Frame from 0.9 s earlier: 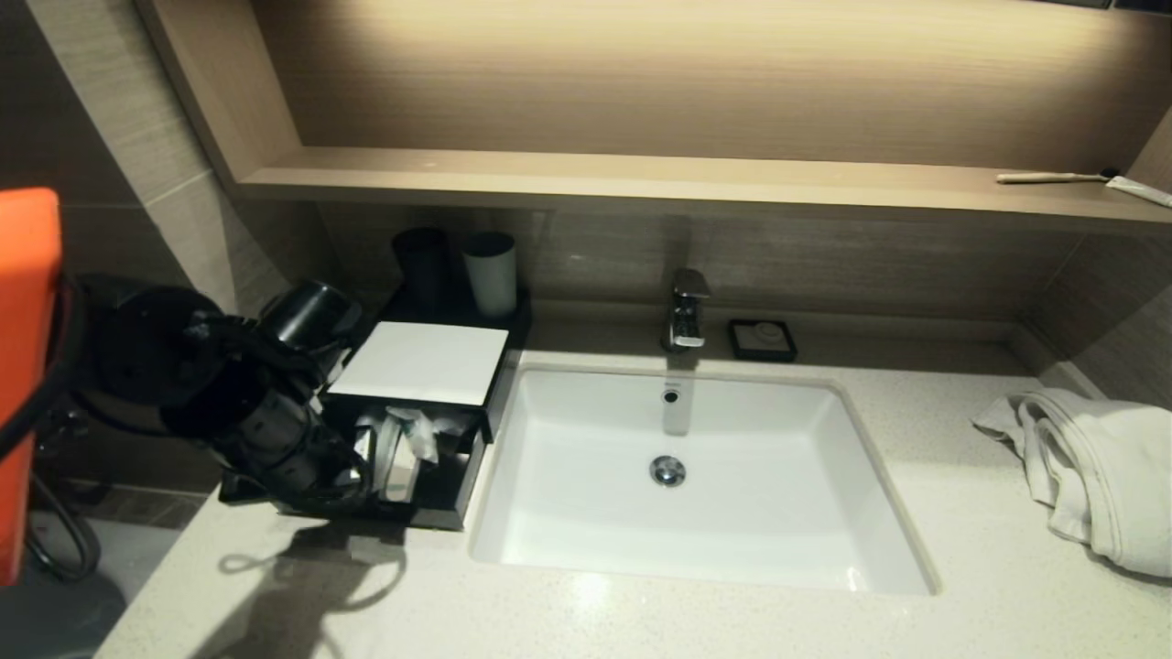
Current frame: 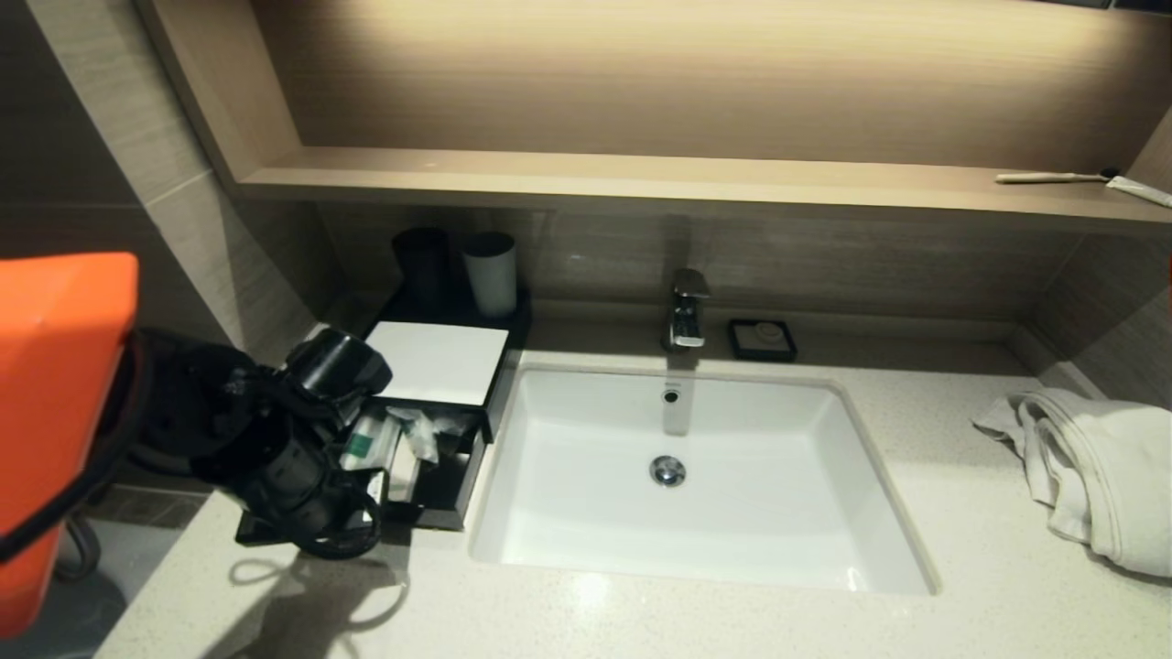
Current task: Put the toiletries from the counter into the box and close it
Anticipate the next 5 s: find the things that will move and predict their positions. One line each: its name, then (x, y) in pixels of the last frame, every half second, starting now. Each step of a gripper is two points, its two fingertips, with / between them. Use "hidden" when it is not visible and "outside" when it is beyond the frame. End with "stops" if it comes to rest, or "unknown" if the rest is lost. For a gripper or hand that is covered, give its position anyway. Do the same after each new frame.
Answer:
black toiletry box drawer: (388, 463) (389, 462) (392, 454) (400, 433) (406, 416) (410, 403) (413, 393) (416, 388) stops
robot's left gripper: (342, 534)/(345, 534) (352, 525)/(355, 525) (359, 510)/(361, 509) (367, 483)/(370, 483) (378, 467)/(380, 467) (382, 453)/(384, 452) (384, 442)/(386, 442) (386, 435)/(389, 435) (386, 432)/(388, 431) (388, 424)/(390, 423) (369, 446)/(371, 446)

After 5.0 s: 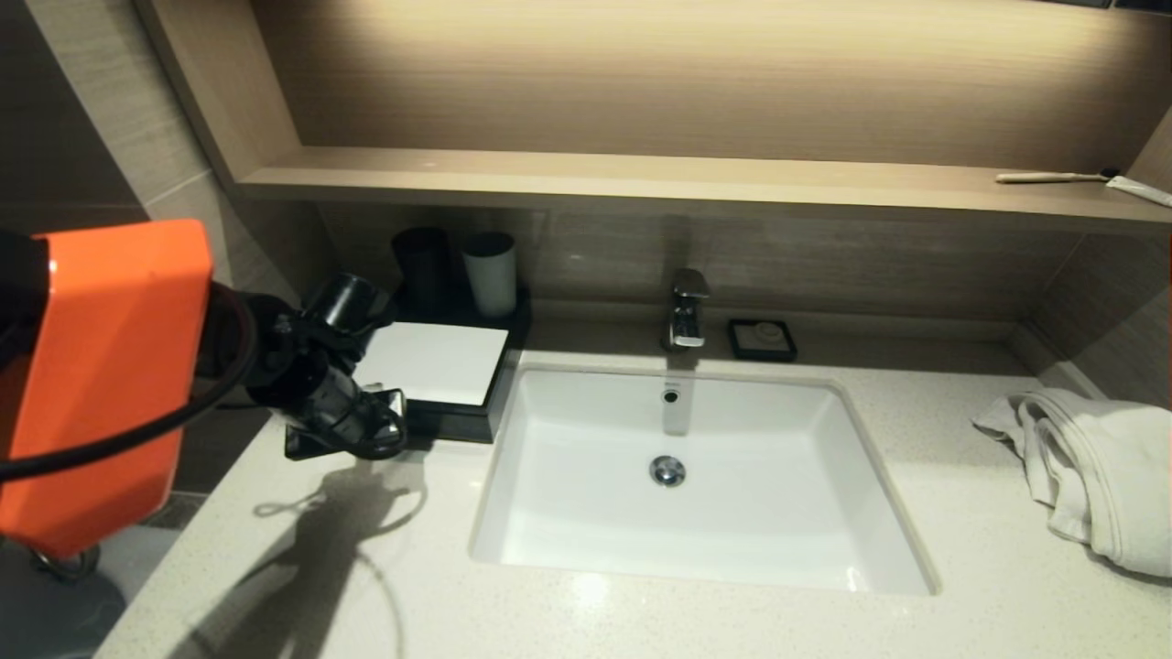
robot's left gripper: (369, 446)/(371, 446) (321, 462)/(323, 461) (183, 484)/(187, 484) (65, 530)/(69, 530) outside outside outside outside outside stops

